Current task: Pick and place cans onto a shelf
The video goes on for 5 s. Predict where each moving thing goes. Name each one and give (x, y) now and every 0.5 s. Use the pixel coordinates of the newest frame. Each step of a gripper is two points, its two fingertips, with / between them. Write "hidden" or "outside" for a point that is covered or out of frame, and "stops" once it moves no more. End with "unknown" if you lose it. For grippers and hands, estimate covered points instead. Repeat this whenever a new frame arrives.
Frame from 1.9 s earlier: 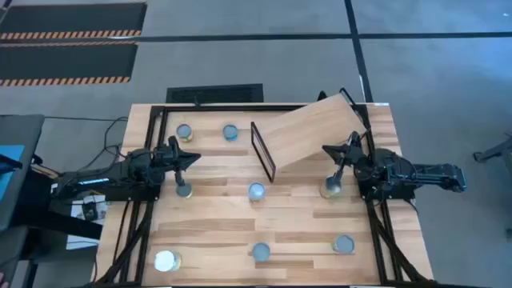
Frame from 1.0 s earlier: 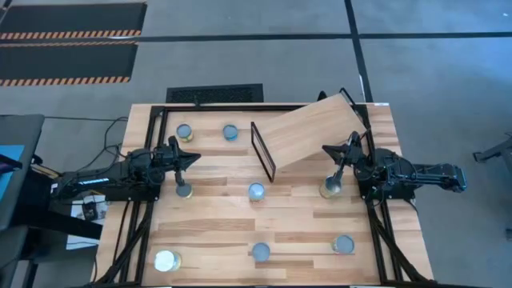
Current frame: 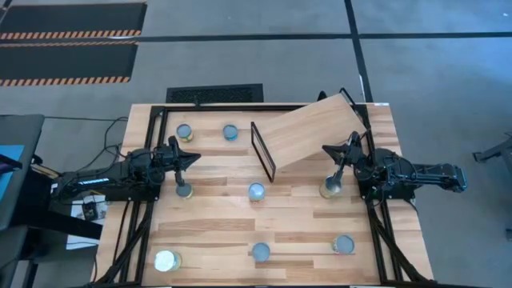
large green-labelled can: (330, 187) (330, 187) (330, 187) (330, 187) (330, 187) hidden hidden (330, 187) (331, 188) (326, 185) (308, 171)
robot's right gripper: (322, 148)/(322, 146) (326, 142)/(327, 141) (326, 153)/(326, 153) (309, 183)/(309, 182) (291, 210)/(291, 210) (322, 199)/(323, 196) (326, 187)/(332, 180) (324, 189)/(331, 184) (324, 191)/(331, 186) (325, 192)/(325, 191) (315, 184)/(315, 183)

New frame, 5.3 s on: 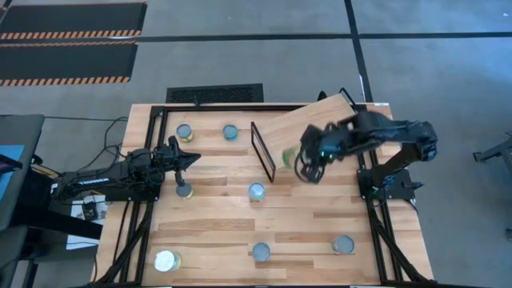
large green-labelled can: (294, 155) (295, 138) (297, 121) (299, 111) stops
robot's right gripper: (307, 153)/(307, 153) (310, 106)/(310, 106) (304, 114)/(304, 114) (304, 116)/(304, 114) (300, 115)/(301, 112) (299, 116)/(299, 113) (299, 114)/(299, 111) (296, 120)/(297, 118) (285, 144)/(285, 144) (294, 161)/(294, 161) (304, 167)/(304, 167)

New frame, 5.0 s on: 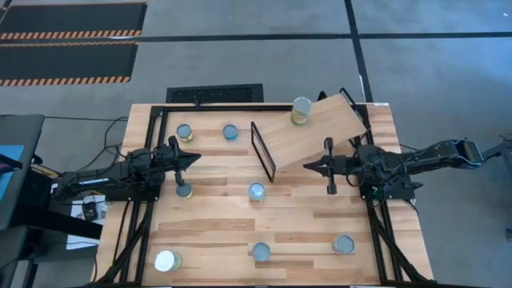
small green and yellow can: (185, 133) (185, 133) (185, 133) (185, 133) (185, 133) hidden hidden hidden (205, 158) (221, 191) (224, 208)
robot's left gripper: (201, 156)/(201, 156) (201, 156)/(201, 156) (201, 155)/(201, 155) (199, 147)/(199, 147) (204, 140)/(204, 140) (193, 132)/(193, 133) (187, 134)/(190, 140) (189, 137)/(189, 137) (204, 163)/(204, 163) (219, 197)/(219, 197) (223, 215)/(223, 215)
robot's right gripper: (304, 167)/(304, 167) (307, 167)/(307, 167) (307, 159)/(307, 159) (317, 145)/(317, 145) stops

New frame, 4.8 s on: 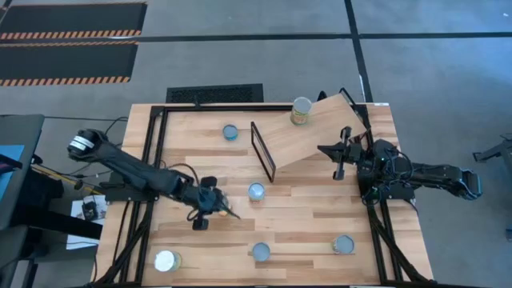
small green and yellow can: (222, 206) (226, 210) (228, 212) (228, 212) (228, 212) (228, 212) (228, 212) (228, 212) (228, 212) (229, 212) (233, 214)
robot's left gripper: (220, 210)/(219, 210) (229, 217)/(228, 218) (230, 211)/(229, 215) (229, 194)/(229, 194) (224, 183)/(224, 183) (224, 180)/(224, 180) (216, 181)/(216, 181) stops
robot's right gripper: (317, 147)/(317, 147) (317, 148)/(317, 148) (318, 149)/(318, 148) (318, 155)/(318, 155) (310, 170)/(310, 170) (291, 196)/(291, 196) (265, 228)/(265, 228) (241, 227)/(240, 222) (233, 225)/(231, 213) (233, 223)/(231, 215) (233, 221)/(233, 220)

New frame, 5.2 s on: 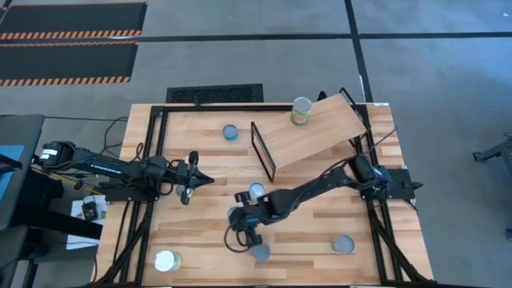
small green and yellow can: (235, 215) (274, 220) (308, 178) (317, 114) (315, 110) stops
robot's left gripper: (214, 181)/(214, 181) (214, 181)/(214, 181) (215, 179)/(215, 179) (215, 168)/(215, 168) (214, 152)/(214, 152) (214, 152)/(214, 152) (214, 152)/(214, 152) (214, 152)/(214, 152) (214, 152)/(214, 152) (215, 156)/(215, 156) (218, 156)/(218, 156)
robot's right gripper: (237, 226)/(237, 224) (274, 231)/(274, 230) (304, 182)/(304, 181) (316, 123)/(316, 123) (311, 113)/(312, 113) (309, 113)/(313, 110) (320, 111)/(325, 108) (331, 111)/(331, 111) (328, 110)/(328, 110) (322, 128)/(322, 128) (310, 164)/(310, 164)

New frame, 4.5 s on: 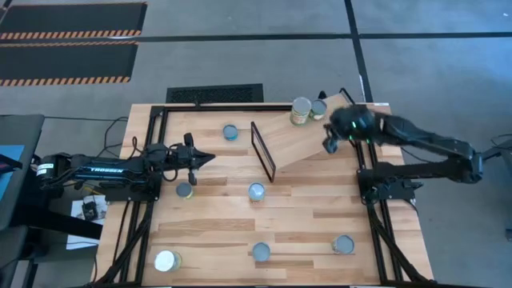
small teal can: (230, 133) (230, 133) (230, 133) (230, 133) (230, 149) (230, 176) (230, 202) (243, 219) (254, 222) stops
robot's left gripper: (215, 156)/(215, 156) (218, 156)/(218, 156) (223, 152)/(223, 152) (232, 137)/(233, 140) (231, 134)/(232, 138) (229, 156)/(229, 156) (231, 208)/(231, 208) (245, 225)/(245, 225) (257, 228)/(256, 229) (252, 232)/(251, 236) (238, 228)/(238, 228)
robot's right gripper: (322, 128)/(322, 128) (310, 164)/(310, 164) (312, 177)/(312, 176) (312, 176)/(312, 176) (312, 176)/(312, 176) (312, 176)/(312, 176) (310, 178)/(310, 177) (306, 181)/(306, 180) (297, 192)/(296, 192) (287, 212)/(287, 212) (265, 230)/(265, 229)

